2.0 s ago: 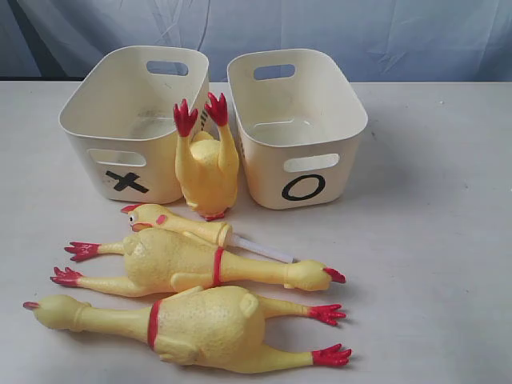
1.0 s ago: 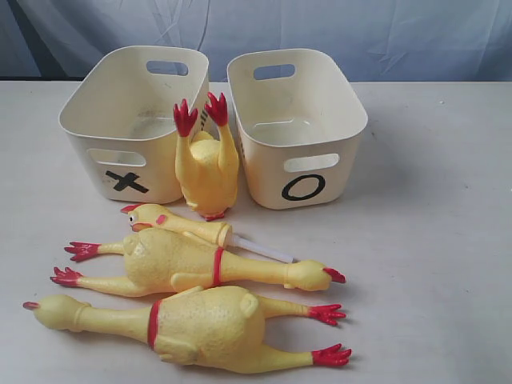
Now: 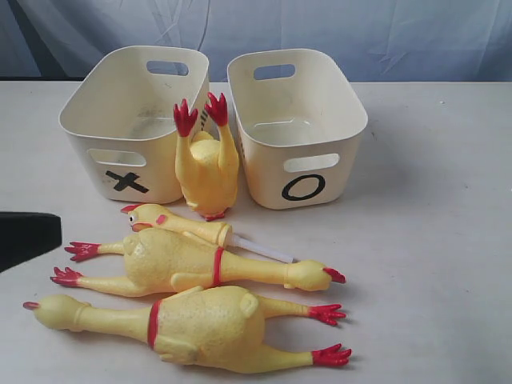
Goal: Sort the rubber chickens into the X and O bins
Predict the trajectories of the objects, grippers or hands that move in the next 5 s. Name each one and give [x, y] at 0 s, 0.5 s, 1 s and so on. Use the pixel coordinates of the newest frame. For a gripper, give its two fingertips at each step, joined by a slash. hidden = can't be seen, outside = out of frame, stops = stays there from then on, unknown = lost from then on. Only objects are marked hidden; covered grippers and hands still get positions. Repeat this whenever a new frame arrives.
whole rubber chicken: [196, 330] [196, 330] [196, 330] [208, 346] [256, 347] [287, 84] [298, 64] [217, 76] [252, 96] [280, 102] [279, 49]
headless rubber chicken body: [206, 164] [206, 164] [206, 164] [206, 164] [206, 164] [206, 164] [206, 164] [213, 170] [249, 201] [277, 226] [277, 226]
black robot gripper: [60, 238]/[58, 219] [140, 315]/[106, 275] [179, 366]/[170, 272] [200, 382]/[204, 316] [234, 382]/[232, 320] [315, 130]/[247, 63] [342, 96]/[296, 44] [278, 74]/[250, 51] [290, 115]/[259, 71] [299, 147]/[266, 88] outside

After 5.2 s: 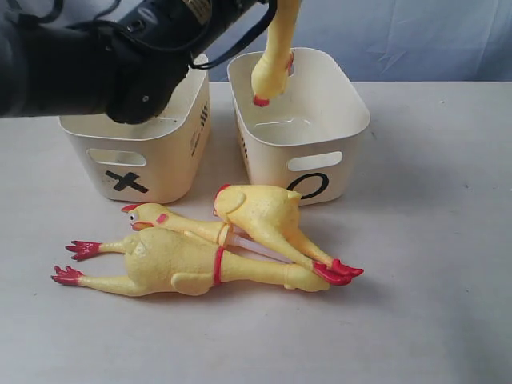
whole rubber chicken: [278, 28] [262, 24] [279, 38] [292, 48] [302, 54] [309, 58] stops
whole rubber chicken: [190, 265] [190, 265] [190, 265] [190, 265] [190, 265] [190, 265] [193, 261] [194, 258] [166, 329] [309, 261] [346, 66]
headless rubber chicken body: [277, 226] [277, 226] [277, 226] [277, 226] [277, 226] [277, 226] [282, 220] [293, 210] stops
black robot gripper: outside outside outside [272, 56]/[261, 45] [207, 178]/[208, 153] [150, 284]/[165, 251] [143, 301]/[165, 273] [151, 301]/[169, 262] [114, 367]/[129, 322] [242, 319]/[230, 281] [325, 84]/[326, 57]

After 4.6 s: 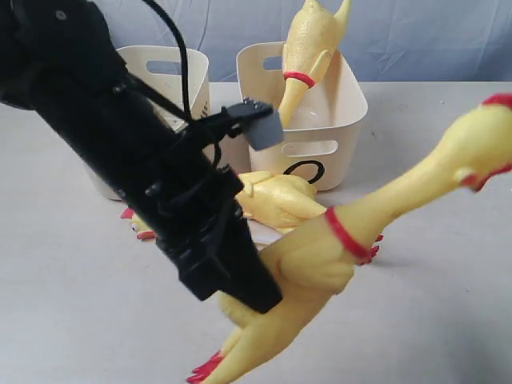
whole rubber chicken: [340, 242] [347, 22] [297, 37] [326, 69] stops
rubber chicken head with white tube: [196, 228] [196, 228] [196, 228] [196, 228] [196, 228] [198, 223] [200, 218] [208, 263] [197, 134] [172, 57] [164, 82]
black robot gripper: [270, 305]/[252, 268] [339, 29]/[344, 4] [309, 41]/[297, 32] [334, 48]/[314, 32] [187, 224]/[214, 221] [196, 240]/[216, 230] [205, 257]/[218, 238] [216, 273]/[205, 255] [220, 141]/[201, 125] [174, 26]/[178, 15] [147, 57]/[174, 50]

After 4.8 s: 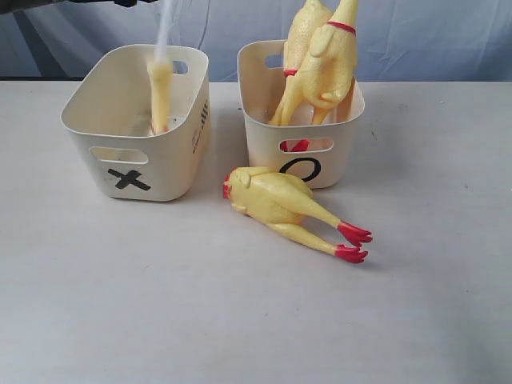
rubber chicken head with white tube: [161, 82] [170, 82] [178, 82] [179, 82] [179, 83] [179, 83] [179, 83] [175, 81] [179, 84] stops
headless rubber chicken body: [286, 208] [286, 208] [286, 208] [290, 206] [294, 205] [298, 203] [176, 37] [166, 89] [147, 113] [135, 115] [133, 116]
black robot gripper: [132, 5]/[154, 0] [170, 135]/[205, 125] [208, 265]/[256, 250] [211, 260]/[260, 234] [213, 255]/[264, 217] [216, 250]/[268, 200] [192, 44]/[181, 33] [164, 32]/[171, 13] [156, 41]/[172, 16] outside outside

